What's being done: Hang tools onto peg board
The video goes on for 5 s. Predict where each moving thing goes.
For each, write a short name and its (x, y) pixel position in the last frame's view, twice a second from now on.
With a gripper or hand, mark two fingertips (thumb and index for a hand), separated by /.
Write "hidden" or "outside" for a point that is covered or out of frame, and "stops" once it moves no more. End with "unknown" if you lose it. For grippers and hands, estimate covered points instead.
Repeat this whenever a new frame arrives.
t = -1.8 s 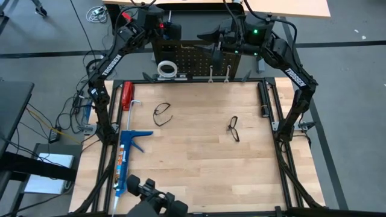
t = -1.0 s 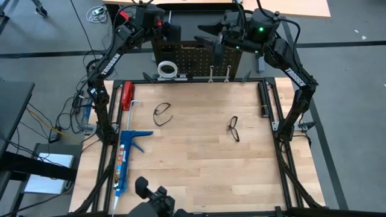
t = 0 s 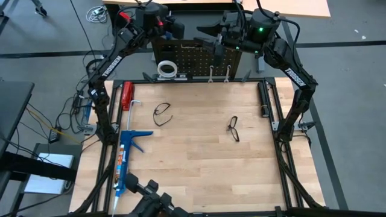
blue-handled screwdriver: (169, 25) (169, 25) (169, 25) (169, 25) (171, 26) (173, 26) (173, 26) (173, 26) (176, 27) (179, 29) (182, 33)
hand on the left: outside (135, 196)/(125, 184) (131, 177)/(123, 164) (138, 160)/(132, 144) (146, 158)/(141, 141) (143, 166)/(137, 150) (138, 168)/(131, 151) (138, 166)/(130, 146) (142, 169)/(135, 149) (156, 174)/(151, 156) (157, 178)/(153, 160)
robot's left gripper: (173, 17)/(176, 18) (162, 4)/(164, 5) outside outside outside outside outside outside outside outside outside
robot's right gripper: (194, 38)/(197, 28) (195, 50)/(198, 41) (195, 46)/(198, 36) (196, 51)/(199, 41) (198, 47)/(201, 37) stops

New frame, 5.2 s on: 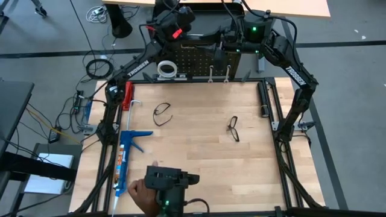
hand on the left: (158, 180)/(155, 162) (145, 180)/(137, 160) (140, 191)/(136, 172) (138, 202)/(133, 185) (138, 204)/(130, 190) (143, 200)/(133, 186) (148, 204)/(139, 192) (146, 204)/(137, 192) (145, 206)/(136, 193) (142, 205)/(131, 190) (140, 204)/(125, 187)
hand on the right: outside outside outside outside outside outside (240, 207)/(245, 193) (241, 198)/(248, 184) (235, 199)/(241, 186) (232, 203)/(237, 189) (231, 207)/(236, 193)
robot's left gripper: outside outside outside (164, 2)/(164, 2) (167, 17)/(168, 18) (167, 7)/(169, 9) (175, 25)/(176, 25) (172, 19)/(173, 20) (172, 21)/(172, 23) (171, 21)/(176, 29) (150, 2)/(158, 6)
robot's right gripper: (197, 48)/(200, 38) (197, 49)/(200, 39) (202, 41)/(206, 31) (205, 40)/(208, 31) (203, 49)/(206, 40) (201, 42)/(205, 34) (199, 34)/(203, 26) (205, 35)/(208, 29) (201, 34)/(205, 27) (196, 33)/(200, 25) (194, 34)/(198, 27)

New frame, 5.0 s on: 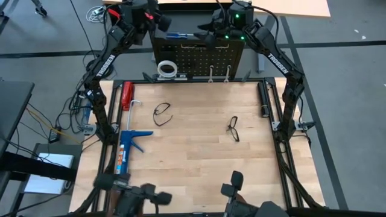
blue-handled screwdriver: (185, 36) (185, 36) (190, 35) (194, 30) (195, 30) stops
hand on the left: (140, 204)/(125, 187) (131, 195)/(121, 180) (138, 192)/(130, 178) (141, 192)/(134, 176) (149, 191)/(145, 174) (160, 189)/(159, 171) (151, 179)/(148, 160) (149, 172)/(146, 153) (150, 167)/(146, 148) (144, 189)/(138, 170) (136, 216)/(132, 210)
hand on the right: (231, 207)/(236, 193) (249, 210)/(253, 196) (262, 212)/(267, 199) (266, 214)/(271, 200) (266, 214)/(271, 200) (265, 214)/(271, 200) (264, 215)/(270, 204) outside outside outside (235, 199)/(235, 166)
robot's left gripper: (150, 2)/(158, 6) outside/(149, 5) (154, 3)/(158, 8) (162, 5)/(165, 10) outside outside/(183, 4) (172, 1)/(175, 7) outside/(177, 3) outside outside outside
robot's right gripper: (194, 34)/(198, 27) (199, 26)/(203, 19) (214, 13)/(220, 5) (215, 20)/(220, 12) (216, 20)/(221, 12) (216, 19)/(221, 11) (213, 22)/(218, 13) (210, 26)/(214, 18) (201, 42)/(204, 31) (206, 22)/(212, 13) (203, 12)/(207, 5)

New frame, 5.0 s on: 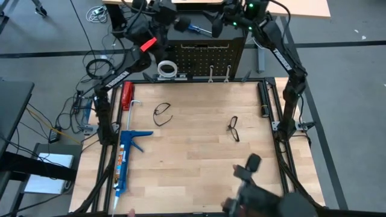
hand on the right: (235, 199)/(235, 166) (238, 200)/(240, 172) (241, 201)/(245, 177) (248, 205)/(255, 186) (250, 207)/(258, 190) (245, 204)/(252, 186) (242, 202)/(249, 183) (242, 203)/(249, 184) (245, 204)/(251, 186) (246, 199)/(248, 176) (237, 187)/(239, 164)
robot's left gripper: outside outside/(165, 2) (159, 1)/(166, 4) outside/(162, 2) outside/(165, 3) (161, 1)/(167, 5) (161, 1)/(167, 5) (161, 1)/(167, 5) (161, 1)/(167, 5) outside/(161, 0) (158, 2)/(165, 5)
robot's right gripper: (203, 12)/(207, 5) (202, 24)/(206, 18) (204, 33)/(207, 28) (210, 23)/(213, 18) (212, 37)/(216, 33) (212, 34)/(215, 29) (208, 36)/(211, 32) (212, 36)/(215, 32) (211, 35)/(212, 34) (214, 12)/(216, 11) outside

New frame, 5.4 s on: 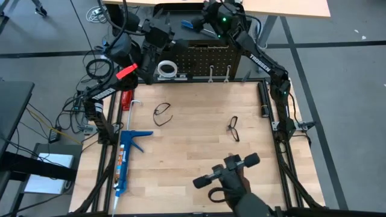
blue-handled screwdriver: (198, 28) (189, 29) (181, 31) (176, 32) stops
hand on the left: outside outside outside outside outside outside outside outside (138, 216)/(142, 204) (138, 215)/(141, 202) (142, 212)/(145, 196)
hand on the right: (228, 176)/(230, 154) (227, 177)/(227, 156) (225, 179)/(224, 157) (221, 183)/(219, 162) (212, 191)/(209, 169) (205, 198)/(201, 175) outside outside outside outside outside
robot's left gripper: (161, 9)/(167, 12) (160, 7)/(166, 10) (148, 3)/(155, 6) (147, 3)/(153, 7) (141, 1)/(148, 3) outside/(162, 3) (146, 3)/(149, 5) (158, 15)/(160, 18) (169, 18)/(171, 20) (166, 15)/(168, 16) (168, 18)/(170, 19)
robot's right gripper: (206, 2)/(206, 2) outside (201, 7)/(201, 7) outside (197, 1)/(197, 1) (187, 0)/outside (177, 18)/(177, 17) (185, 30)/(186, 30) (217, 24)/(217, 24) (216, 34)/(217, 33) (210, 43)/(211, 42)

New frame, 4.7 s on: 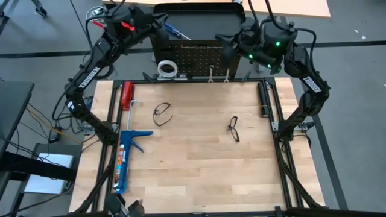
blue-handled screwdriver: (176, 32) (176, 32) (176, 32) (176, 32) (178, 32) (186, 30) (194, 28) (199, 26) stops
hand on the left: (139, 215)/(141, 201) (145, 210)/(148, 193) (137, 187)/(133, 167) (137, 167)/(130, 152) (141, 163)/(135, 147) (147, 170)/(143, 153) (153, 177)/(151, 158) (160, 179)/(161, 160) (188, 191)/(177, 174) (188, 204)/(188, 186) (188, 208)/(184, 193)
robot's left gripper: (166, 14)/(168, 16) (168, 15)/(170, 16) outside/(165, 1) outside outside outside outside outside (189, 2)/(190, 2) (194, 16)/(194, 16) (196, 25)/(198, 27)
robot's right gripper: (216, 36)/(216, 35) (208, 42)/(208, 41) (206, 41)/(207, 40) (201, 47)/(202, 47) (201, 46)/(201, 46) (201, 45)/(201, 44) (200, 47)/(200, 47) (205, 43)/(205, 43) (214, 36)/(215, 36) (215, 40)/(215, 40) (214, 45)/(214, 44)

